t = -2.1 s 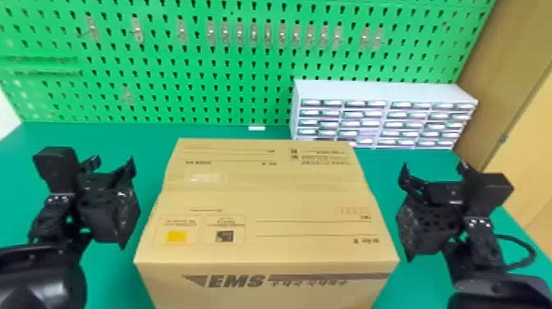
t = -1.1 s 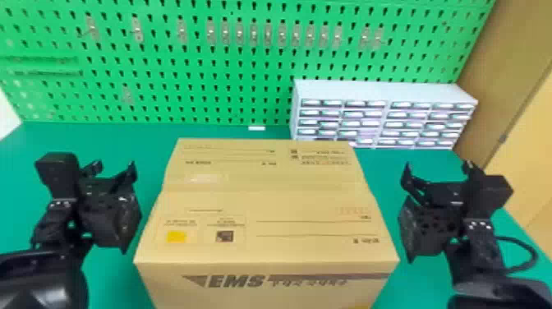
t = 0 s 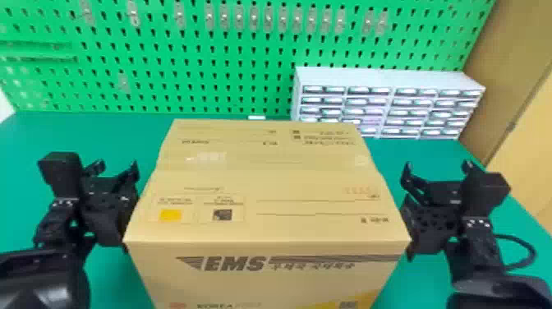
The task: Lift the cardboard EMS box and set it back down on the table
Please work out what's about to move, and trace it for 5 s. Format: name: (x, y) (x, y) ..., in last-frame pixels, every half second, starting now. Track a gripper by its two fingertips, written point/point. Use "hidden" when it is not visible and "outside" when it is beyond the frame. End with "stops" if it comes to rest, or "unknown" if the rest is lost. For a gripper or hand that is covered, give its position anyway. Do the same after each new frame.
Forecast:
cardboard EMS box: (267, 217) (268, 209) (268, 206) (268, 203) (268, 203) (270, 203) (271, 196) (273, 188) (275, 180) (274, 169) (272, 158)
left gripper: (102, 161)/(135, 161) (102, 161)/(135, 161) (102, 161)/(136, 161) (102, 161)/(136, 161) (105, 161)/(138, 161) (127, 157)/(160, 158) (134, 146)/(168, 148) (138, 134)/(172, 136) (141, 122)/(175, 124) (137, 109)/(172, 112) (134, 97)/(169, 100)
right gripper: (407, 163)/(467, 161) (407, 162)/(467, 160) (409, 162)/(470, 160) (411, 161)/(473, 160) (418, 156)/(481, 153) (403, 149)/(464, 146) (398, 139)/(457, 136) (395, 128)/(455, 124) (393, 117)/(453, 113) (394, 105)/(454, 102) (395, 94)/(456, 91)

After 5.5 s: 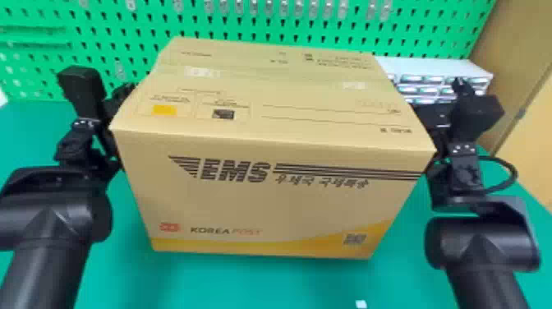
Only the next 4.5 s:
cardboard EMS box: (271, 148) (270, 153) (268, 164) (267, 179) (268, 187) (269, 191) (271, 195) stops
left gripper: (130, 85)/(166, 87) (130, 91)/(166, 93) (131, 103)/(167, 105) (133, 118)/(168, 120) (131, 128)/(165, 130) (124, 133)/(158, 137) (117, 139)/(151, 143) (114, 143)/(148, 147) (114, 145)/(147, 149) (113, 148)/(146, 151)
right gripper: (396, 83)/(457, 79) (394, 83)/(456, 78) (389, 92)/(451, 86) (383, 108)/(443, 100) (387, 120)/(447, 113) (399, 129)/(460, 125) (411, 139)/(473, 136) (418, 145)/(479, 144) (421, 148)/(482, 149) (424, 152)/(485, 154)

